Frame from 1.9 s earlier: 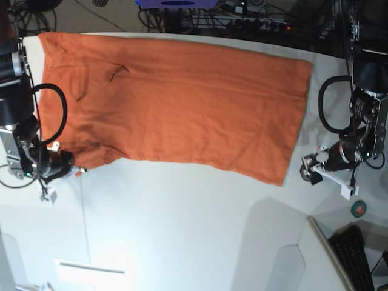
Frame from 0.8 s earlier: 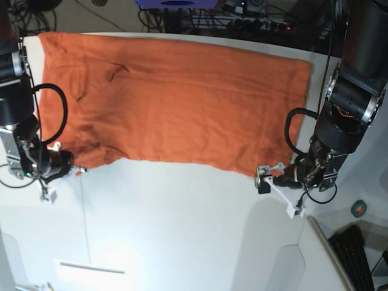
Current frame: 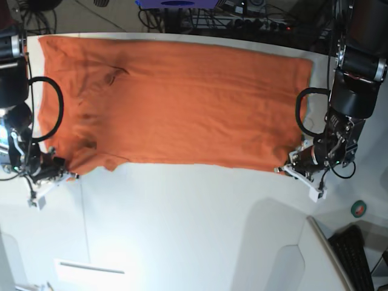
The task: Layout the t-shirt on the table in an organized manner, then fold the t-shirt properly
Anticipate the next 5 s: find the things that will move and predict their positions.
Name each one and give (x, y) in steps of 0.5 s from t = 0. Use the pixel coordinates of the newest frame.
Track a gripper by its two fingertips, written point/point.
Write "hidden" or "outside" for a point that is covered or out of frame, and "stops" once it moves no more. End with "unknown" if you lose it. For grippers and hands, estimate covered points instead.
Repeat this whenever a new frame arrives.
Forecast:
orange t-shirt: (172, 105) (172, 110) (175, 104) (175, 90) (176, 84) (176, 83) (175, 81) (176, 81) (176, 81) (170, 95) (170, 97)
robot's left gripper: (285, 173)/(284, 173) (289, 182)/(289, 182) (302, 162)/(301, 162) (298, 132)/(297, 132) (305, 121)/(304, 121) (307, 113)/(306, 113) (306, 101)/(305, 101) (318, 96)/(302, 95) (281, 92)/(281, 92) (264, 106)/(264, 106) (290, 130)/(290, 130)
robot's right gripper: (63, 180)/(62, 179) (65, 177)/(64, 177) (53, 152)/(52, 152) (48, 129)/(48, 129) (60, 99)/(59, 98) (63, 91)/(62, 91) (62, 87)/(61, 87) (55, 91)/(44, 86) (57, 109)/(56, 109) (42, 118)/(42, 118) (33, 133)/(33, 133)

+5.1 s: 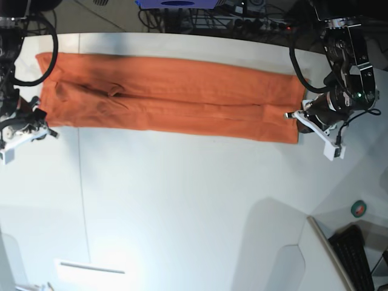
orange t-shirt: (170, 97) (170, 97) (170, 97) (185, 101) (181, 101) (164, 99) (160, 99) stops
robot's left gripper: (300, 128)/(300, 128) (315, 105)/(290, 116) (295, 110)/(288, 114) (314, 117)/(312, 118) (274, 120)/(271, 119) (217, 114)/(214, 113) (206, 111)/(203, 109) (196, 107)/(193, 106) (198, 113)/(195, 112) stops
robot's right gripper: (39, 138)/(39, 138) (45, 129)/(45, 129) (45, 129)/(45, 129) (46, 126)/(45, 126) (45, 129)/(45, 129) (45, 133)/(45, 132) stops

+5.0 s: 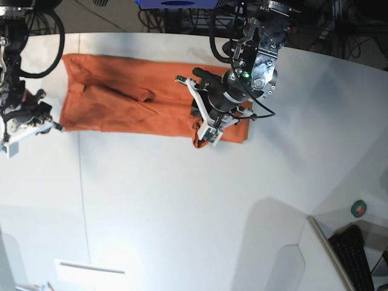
robot's left gripper: (199, 115)/(193, 112) (194, 107)/(173, 95) (236, 129)/(214, 120) (342, 101)/(342, 101) (280, 121)/(280, 121) (237, 126)/(237, 126) (306, 122)/(306, 122) (322, 113)/(318, 114) (305, 109)/(305, 109) (294, 101)/(294, 101) (249, 99)/(249, 99)
robot's right gripper: (45, 132)/(45, 132) (45, 132)/(45, 132) (65, 137)/(64, 137) (184, 140)/(184, 140) (167, 126)/(166, 126) (165, 126)/(165, 126) (104, 149)/(84, 131) (67, 113)/(47, 96) (93, 101)/(70, 92) (102, 104)/(79, 94) (95, 96)/(85, 92)

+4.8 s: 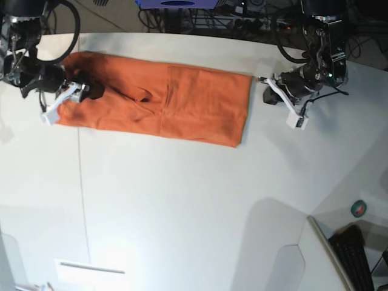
orange t-shirt: (155, 99) (153, 101) (135, 116) (148, 116) (160, 116) (172, 116) (173, 116) (174, 115) stops
robot's left gripper: (264, 100)/(264, 100) (239, 97)/(239, 97) (207, 102)/(207, 102) (209, 110)/(209, 110) (212, 107)/(212, 107) (213, 107)/(213, 107) (216, 107)/(215, 107) (216, 108)/(216, 108) (291, 95)/(291, 95) (314, 101)/(314, 101) (322, 103)/(322, 103)
robot's right gripper: (98, 98)/(83, 91) (87, 105)/(86, 104) (72, 133)/(70, 132) (129, 137)/(127, 136) (153, 138)/(151, 137) (185, 138)/(183, 137) (192, 124)/(190, 124) (192, 122)/(189, 122) (198, 125)/(181, 124) (234, 111)/(207, 114) (214, 127)/(191, 125)

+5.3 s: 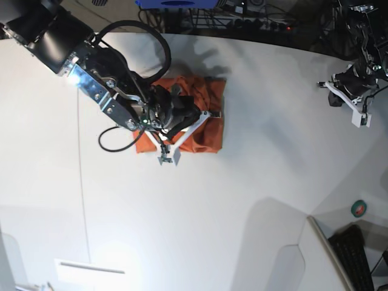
orange t-shirt: (177, 114) (178, 113) (179, 113) (179, 113) (179, 112) (178, 111) (178, 111) (178, 111) (178, 111) (176, 110) (165, 105)
robot's left gripper: (332, 104)/(332, 104) (337, 104)/(337, 104) (339, 104)/(339, 104) (356, 103)/(356, 103) (355, 102)/(355, 102) (351, 102)/(351, 102) (314, 107)/(314, 107) (246, 124)/(213, 113) (213, 116)/(188, 108) (209, 130)/(207, 127) (164, 135)/(164, 131)
robot's right gripper: (188, 122)/(187, 122) (204, 141)/(204, 141) (211, 149)/(211, 149) (191, 97)/(191, 97) (209, 96)/(209, 96) (219, 102)/(218, 102) (172, 134)/(172, 134) (111, 142)/(111, 142) (100, 129)/(99, 129) (85, 137)/(85, 137) (84, 116)/(84, 115)

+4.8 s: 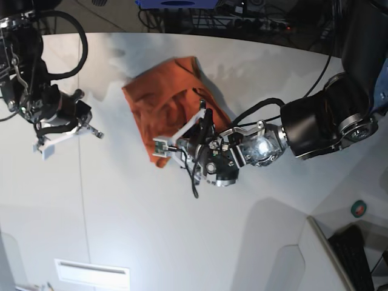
orange t-shirt: (173, 109) (153, 100) (150, 98) (153, 94) (153, 94) (153, 94) (151, 94) (149, 101) (147, 107) (147, 110) (146, 113)
robot's left gripper: (187, 135)/(187, 131) (156, 129)/(158, 125) (150, 127)/(152, 123) (137, 166)/(147, 125) (191, 163)/(191, 163) (208, 145)/(198, 134) (195, 129)/(181, 116) (180, 142)/(179, 141) (164, 166)/(163, 166) (154, 169)/(153, 169) (175, 187)/(143, 178)
robot's right gripper: (83, 126)/(83, 126) (87, 109)/(87, 109) (92, 99)/(92, 99) (91, 106)/(91, 106) (90, 110)/(90, 110) (90, 117)/(89, 117) (90, 116)/(90, 116) (90, 116)/(90, 116) (119, 112)/(119, 111) (124, 115)/(123, 115) (129, 120)/(129, 120)

